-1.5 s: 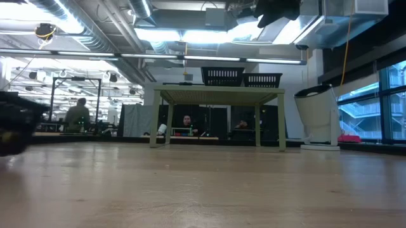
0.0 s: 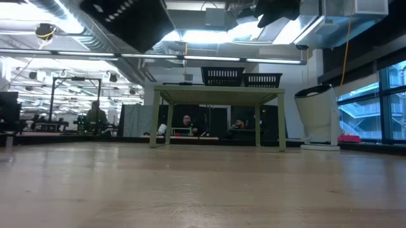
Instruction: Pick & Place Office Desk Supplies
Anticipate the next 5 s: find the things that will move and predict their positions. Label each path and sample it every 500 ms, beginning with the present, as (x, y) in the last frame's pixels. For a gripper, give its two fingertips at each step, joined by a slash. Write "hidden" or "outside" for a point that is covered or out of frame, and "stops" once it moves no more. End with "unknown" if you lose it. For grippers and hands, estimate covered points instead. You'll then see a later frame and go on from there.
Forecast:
black slotted plastic basket: (128, 15) (154, 29) (169, 49) (172, 62) (173, 69) (173, 70) (174, 72) (178, 75) stops
robot's left gripper: (113, 10)/(113, 10) (146, 38)/(146, 38) (168, 52)/(168, 52) (168, 65)/(168, 65) (168, 74)/(168, 74) (168, 75)/(168, 75) (168, 74)/(168, 74) (173, 68)/(174, 70) (163, 48)/(164, 50) (153, 71)/(154, 72) (157, 72)/(159, 73)

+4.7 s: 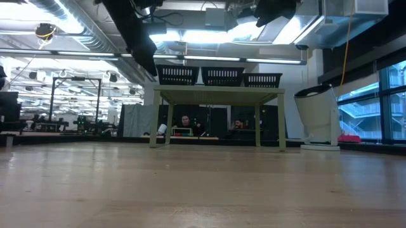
robot's left gripper: (154, 73)/(155, 75) (155, 70)/(156, 72) (137, 41)/(138, 40) (117, 57)/(117, 54) (106, 49)/(106, 45) (107, 69)/(107, 65) (109, 83)/(109, 79) (110, 81)/(110, 77) (109, 82)/(110, 78) (109, 81)/(110, 78) (109, 68)/(110, 63)
robot's right gripper: (256, 18)/(258, 27) (256, 18)/(258, 27) (258, 7)/(254, 15) (272, 28)/(265, 35) (292, 44)/(283, 53) (304, 51)/(295, 61) (308, 76)/(300, 84) (308, 93)/(304, 102) (314, 112)/(312, 119) (314, 112)/(312, 119) (313, 78)/(310, 90)

